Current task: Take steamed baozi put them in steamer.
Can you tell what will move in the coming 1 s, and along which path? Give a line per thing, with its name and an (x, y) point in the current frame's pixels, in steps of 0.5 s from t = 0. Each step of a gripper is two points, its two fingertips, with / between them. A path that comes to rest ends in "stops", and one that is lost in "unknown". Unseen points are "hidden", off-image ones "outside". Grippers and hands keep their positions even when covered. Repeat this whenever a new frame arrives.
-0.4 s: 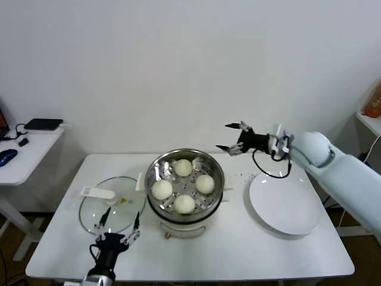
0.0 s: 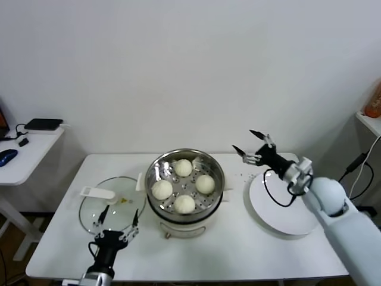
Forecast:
robot's left gripper: (109, 204)/(137, 208) (103, 203)/(131, 207) (96, 204)/(124, 207)
robot's right gripper: (248, 128)/(231, 143) (273, 157)/(252, 165) (279, 184)/(257, 189)

